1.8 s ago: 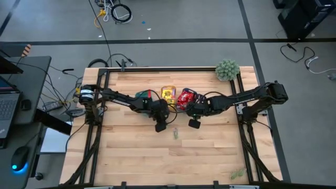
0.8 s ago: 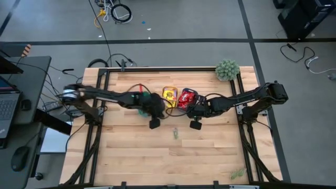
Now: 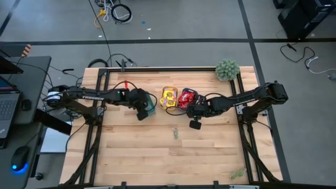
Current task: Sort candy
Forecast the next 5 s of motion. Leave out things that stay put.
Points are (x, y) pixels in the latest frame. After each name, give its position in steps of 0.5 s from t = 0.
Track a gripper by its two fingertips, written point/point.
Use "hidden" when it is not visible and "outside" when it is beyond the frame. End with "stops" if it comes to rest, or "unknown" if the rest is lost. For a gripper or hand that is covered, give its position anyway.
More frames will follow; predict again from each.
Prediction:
green wrapped candy: (176, 133) (176, 133) (176, 133) (174, 133) (170, 132) (167, 129) (166, 128) hidden hidden hidden hidden
robot's left gripper: (146, 106)/(147, 107) (148, 107)/(149, 110) (159, 122)/(159, 122) (160, 125)/(160, 125) (162, 125)/(161, 129) (166, 125)/(163, 130) (166, 128)/(165, 129) (161, 121)/(161, 121) (143, 106)/(143, 106) (142, 102)/(141, 104) (154, 116)/(154, 117)
robot's right gripper: (191, 113)/(191, 112) (191, 117)/(191, 115) (185, 129)/(185, 129) (178, 133)/(178, 133) (170, 130)/(170, 130) (168, 128)/(168, 128) (169, 128)/(169, 128) (176, 121)/(176, 121) (177, 120)/(177, 119) (177, 120)/(177, 119) (188, 126)/(188, 126)

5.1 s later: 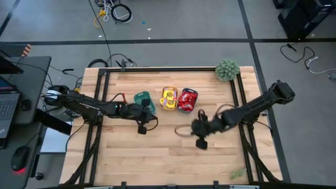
green wrapped candy: (234, 175) (234, 175) hidden hidden hidden hidden hidden hidden (148, 105) stops
robot's left gripper: (157, 118)/(157, 118) (160, 115)/(160, 115) (159, 115)/(159, 115) (158, 116)/(158, 116) (158, 116)/(158, 116) (158, 115)/(158, 115) (156, 113)/(156, 113) (147, 108)/(147, 108) (141, 102)/(141, 102) stops
robot's right gripper: (191, 133)/(191, 133) (218, 166)/(218, 164) (232, 173)/(234, 167) (232, 174)/(235, 168) (234, 177)/(236, 172) (232, 174)/(232, 174) (197, 142)/(197, 142) (170, 111)/(170, 111) (149, 107)/(149, 107) (147, 108)/(148, 105) (169, 120)/(169, 120)

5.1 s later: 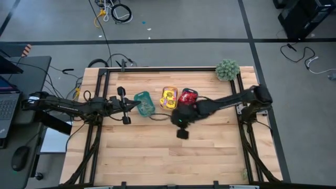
green wrapped candy: (245, 174) (245, 174) (245, 174) (245, 174) (245, 174) (245, 174) (245, 175) (244, 176) hidden hidden (166, 116)
robot's right gripper: (175, 125)/(175, 125) (207, 153)/(207, 153) (234, 165)/(236, 162) (241, 173)/(244, 168) (240, 173)/(242, 168) (242, 175)/(243, 171) (243, 176)/(245, 170) (247, 175)/(247, 174) (231, 166)/(231, 166) (197, 143)/(197, 143) (170, 115)/(170, 115)

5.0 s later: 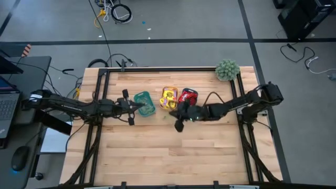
green wrapped candy: (166, 116) (149, 102) (148, 103) (147, 104) (147, 104) (147, 104) (147, 104) (147, 104) (147, 104) (145, 105) (144, 106)
robot's left gripper: (145, 105)/(145, 105) (141, 94)/(141, 94) (142, 97)/(142, 97) (143, 102)/(143, 102) stops
robot's right gripper: (170, 115)/(170, 115) (152, 100)/(152, 100) (150, 101)/(151, 100) (155, 104)/(157, 99) (155, 105)/(157, 100) (152, 101)/(152, 101) (157, 108)/(157, 104) (156, 108)/(157, 102) (157, 109)/(157, 105) (160, 108)/(160, 107) (160, 110)/(160, 107)

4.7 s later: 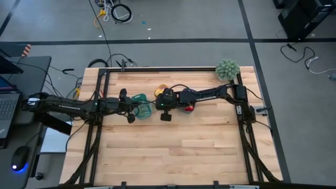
robot's left gripper: (142, 103)/(142, 103) (142, 103)/(142, 103) (141, 104)/(141, 104) (140, 101)/(140, 101) (134, 98)/(134, 98) (132, 105)/(132, 105) (130, 110)/(130, 110) (133, 105)/(133, 105) (133, 99)/(133, 99) (140, 116)/(140, 116) (139, 119)/(139, 119)
robot's right gripper: (161, 106)/(161, 106) (155, 115)/(156, 110) (154, 109)/(156, 105) (156, 104)/(156, 104) (146, 107)/(146, 107) (143, 108)/(145, 106) (159, 101)/(159, 100) (178, 90)/(178, 90) (174, 97)/(174, 97) (171, 105)/(171, 105) (173, 103)/(173, 103)

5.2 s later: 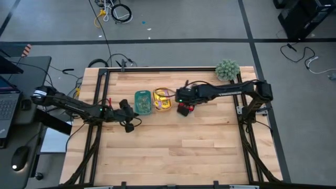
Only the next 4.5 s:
blue tray of red candies: (187, 100) (186, 100) (181, 99) (178, 99) (178, 99) (177, 99) stops
robot's left gripper: (139, 115)/(139, 115) (138, 113)/(138, 113) (138, 113)/(138, 113) (139, 113)/(139, 113) (139, 111)/(139, 111) (136, 110)/(136, 110) (136, 109)/(136, 109) (135, 108)/(135, 108) (138, 111)/(138, 111) (139, 109)/(139, 109)
robot's right gripper: (182, 101)/(182, 101) (199, 98)/(199, 98) (186, 93)/(186, 93) (196, 108)/(196, 108) (184, 110)/(184, 110) (180, 111)/(180, 111) (189, 105)/(189, 105) (185, 107)/(185, 107) (181, 109)/(181, 109) (186, 104)/(186, 104)

